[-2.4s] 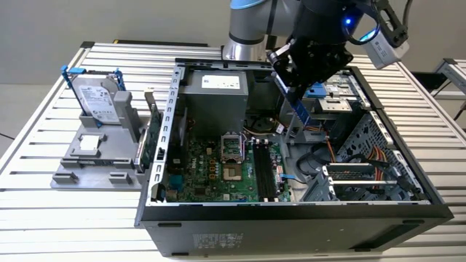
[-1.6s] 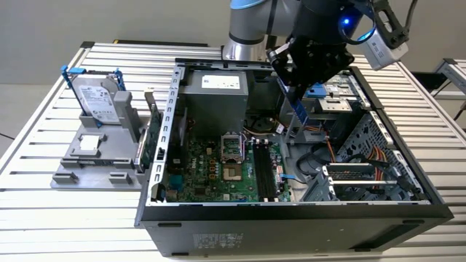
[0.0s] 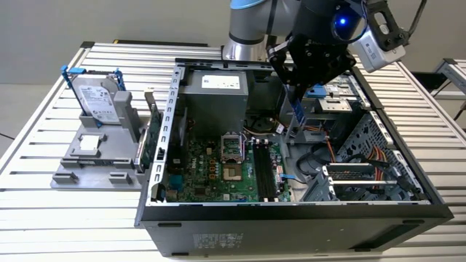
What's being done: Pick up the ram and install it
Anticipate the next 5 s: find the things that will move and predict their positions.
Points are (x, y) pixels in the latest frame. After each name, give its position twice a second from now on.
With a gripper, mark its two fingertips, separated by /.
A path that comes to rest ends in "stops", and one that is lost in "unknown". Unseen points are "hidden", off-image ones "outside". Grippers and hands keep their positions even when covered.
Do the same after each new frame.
blue RAM stick: (293, 100) (293, 100) (293, 100) (293, 100) (293, 101) (293, 103) (293, 105) (292, 106) (291, 109) (290, 113) (289, 117)
gripper: (294, 99)/(294, 99) (294, 99)/(294, 99) (294, 99)/(294, 99) (294, 99)/(294, 99) (294, 101)/(294, 101) (294, 102)/(294, 102) (294, 104)/(294, 104) (293, 106)/(293, 106) (292, 109)/(292, 109) (291, 112)/(291, 112) (289, 116)/(289, 116)

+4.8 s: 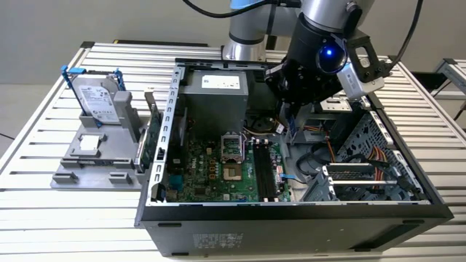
blue RAM stick: (290, 116) (289, 119) (288, 122) (287, 125) (287, 127) (286, 129) (285, 133) (285, 137) (284, 141) (283, 145) (282, 148)
gripper: (290, 115)/(290, 115) (289, 118)/(289, 118) (288, 121)/(288, 121) (287, 124)/(287, 124) (286, 126)/(286, 126) (285, 127)/(285, 127) (285, 130)/(285, 130) (284, 134)/(284, 134) (283, 138)/(283, 138) (282, 142)/(282, 142) (282, 147)/(282, 147)

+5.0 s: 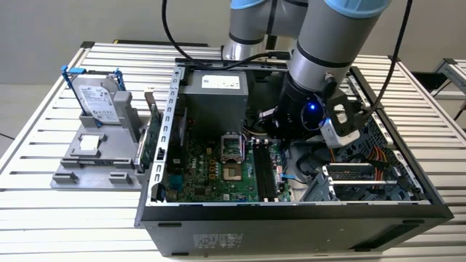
blue RAM stick: (282, 148) (282, 155) (281, 160) (279, 163) (279, 166) (278, 168) (278, 170) (277, 171) stops
gripper: (282, 147)/(282, 147) (281, 157)/(281, 157) (280, 159)/(280, 159) (279, 161)/(279, 161) (279, 163)/(279, 163) (278, 165)/(278, 165) (277, 166)/(277, 166) stops

